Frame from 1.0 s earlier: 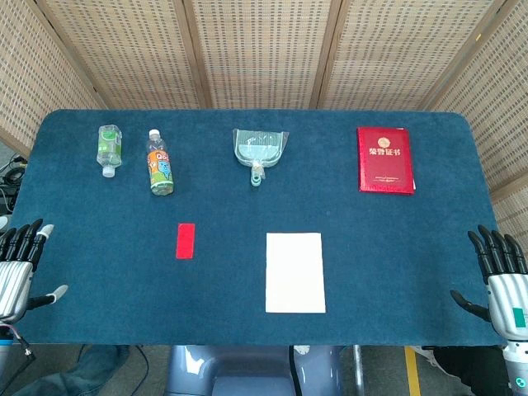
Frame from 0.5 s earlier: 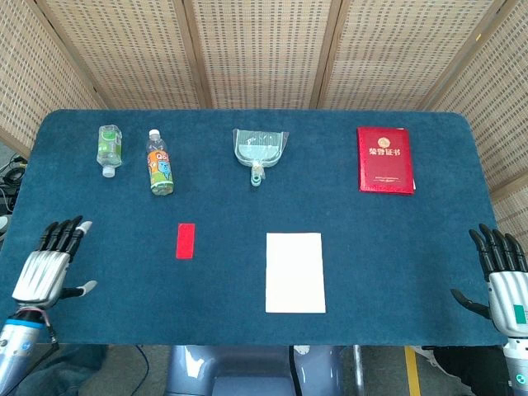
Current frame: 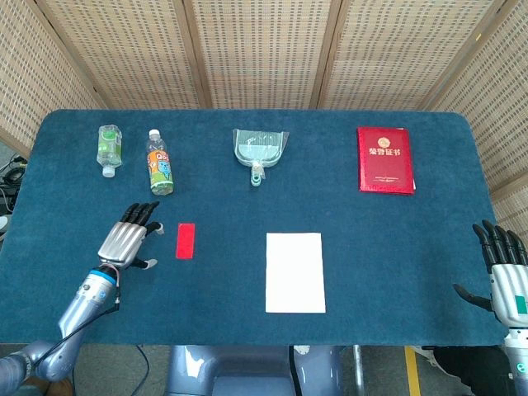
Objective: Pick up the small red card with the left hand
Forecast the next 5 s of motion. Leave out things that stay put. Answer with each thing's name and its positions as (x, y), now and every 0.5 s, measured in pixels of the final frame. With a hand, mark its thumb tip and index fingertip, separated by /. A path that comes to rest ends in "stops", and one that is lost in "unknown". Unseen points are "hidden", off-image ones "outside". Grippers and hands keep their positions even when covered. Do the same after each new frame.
left robot hand: (156, 262)/(162, 232) (172, 264)/(176, 239) (179, 262)/(183, 238) (183, 259)/(187, 236) (183, 251)/(187, 227) (183, 249)/(186, 225) (186, 258)/(188, 238) (187, 261)/(190, 242) (188, 259)/(189, 242) (186, 254)/(188, 242) (186, 250)/(186, 244)

